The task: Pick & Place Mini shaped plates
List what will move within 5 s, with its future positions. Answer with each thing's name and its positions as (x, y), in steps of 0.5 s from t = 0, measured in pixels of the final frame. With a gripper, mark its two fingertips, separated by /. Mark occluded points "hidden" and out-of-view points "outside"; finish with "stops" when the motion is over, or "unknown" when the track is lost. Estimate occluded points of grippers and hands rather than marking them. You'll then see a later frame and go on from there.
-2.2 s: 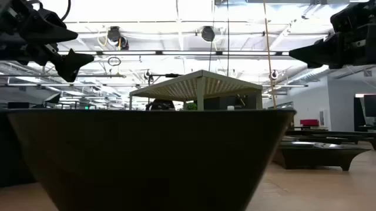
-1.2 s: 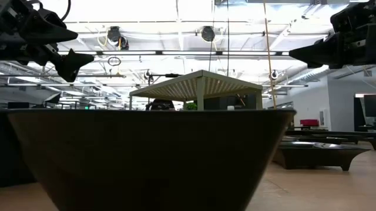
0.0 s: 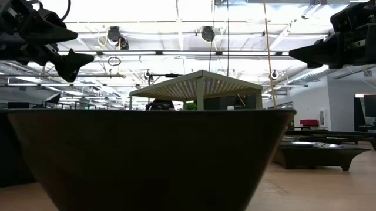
small black mini plate: (348, 139) (348, 139) (348, 139) (348, 139) (348, 139) (348, 139) (348, 139) (348, 139) (348, 139) (347, 139) (322, 125)
robot's right gripper: (293, 49)/(291, 50) (293, 49)/(291, 50) (293, 49)/(291, 50) (293, 49)/(291, 50) (294, 44)/(292, 46) (293, 41)/(291, 44) (300, 82)/(304, 88) (336, 112)/(345, 111) (341, 126)/(350, 126) (341, 127)/(345, 126) (324, 114)/(324, 114)

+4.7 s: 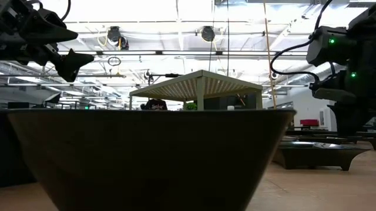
small black mini plate: (347, 138) (306, 116) (262, 60) (220, 52) hidden hidden hidden hidden hidden hidden hidden
robot's right gripper: (341, 126)/(342, 126) (310, 102)/(310, 102) (267, 54)/(267, 54) (222, 36)/(222, 36) (211, 72)/(211, 72) (211, 74)/(212, 74) (214, 37)/(215, 39) (298, 47)/(297, 50) (366, 85)/(364, 84) outside outside

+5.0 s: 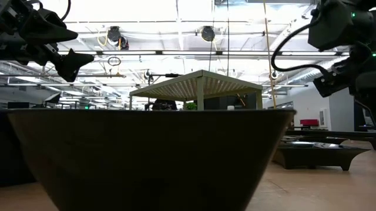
black footed mini plate: (374, 142) (374, 142) (373, 141) (372, 140) (338, 109) (269, 57) (216, 32) (204, 67) hidden hidden hidden
black footed mini plate: (321, 142) (321, 142) (321, 142) (321, 142) (308, 141) (305, 141) stops
robot's right gripper: outside outside outside (373, 125)/(373, 125) (327, 94)/(327, 95) (263, 49)/(263, 49) (218, 26)/(218, 26) (206, 60)/(206, 60) (209, 66)/(209, 66) (209, 69)/(210, 71) (207, 49)/(209, 54)

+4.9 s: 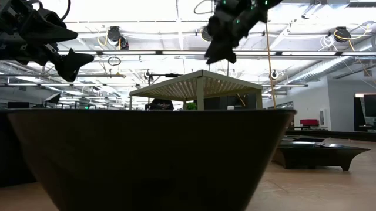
black footed mini plate: (305, 141) (305, 141) (305, 141) (305, 141) (306, 141) (309, 138) (299, 104) (260, 54) (228, 41) (203, 46) (204, 66)
robot's right gripper: (206, 56)/(208, 61) (252, 52)/(252, 56) (300, 107)/(298, 106) (303, 126)/(303, 126) (308, 136)/(308, 136) (308, 136)/(308, 136) (297, 100)/(297, 100) (262, 55)/(262, 55) (228, 24)/(228, 24) (207, 44)/(207, 44) (210, 67)/(210, 67)

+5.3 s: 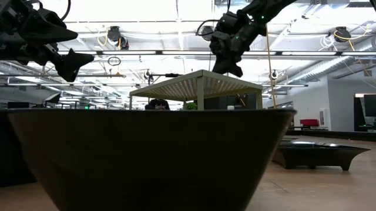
black footed mini plate: (278, 142) (278, 142) (278, 142) (278, 142) (278, 142) (278, 142) (278, 142) (278, 133) (278, 117) (259, 74) (253, 58)
robot's right gripper: (213, 73)/(213, 73) (211, 74)/(213, 75) (203, 57)/(204, 61) (227, 40)/(226, 47) (266, 92)/(267, 95) (276, 120)/(277, 125) (282, 140)/(282, 142) (282, 140)/(282, 140) (281, 116)/(281, 116) (264, 72)/(264, 72) (263, 60)/(263, 60)

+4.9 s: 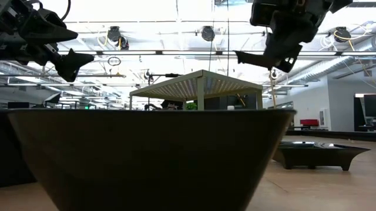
black footed mini plate: (254, 59) (248, 57) (240, 63) (233, 61) (215, 47) (202, 28) (200, 45) (203, 66) (204, 69) hidden hidden
robot's right gripper: (263, 62)/(263, 62) (260, 60)/(260, 60) (251, 65)/(251, 65) (248, 66)/(248, 66) (228, 54)/(228, 54) (207, 26)/(207, 26) (207, 47)/(207, 47) (212, 62)/(212, 62) (215, 66)/(215, 66) (214, 66)/(214, 67) (211, 63)/(212, 65)

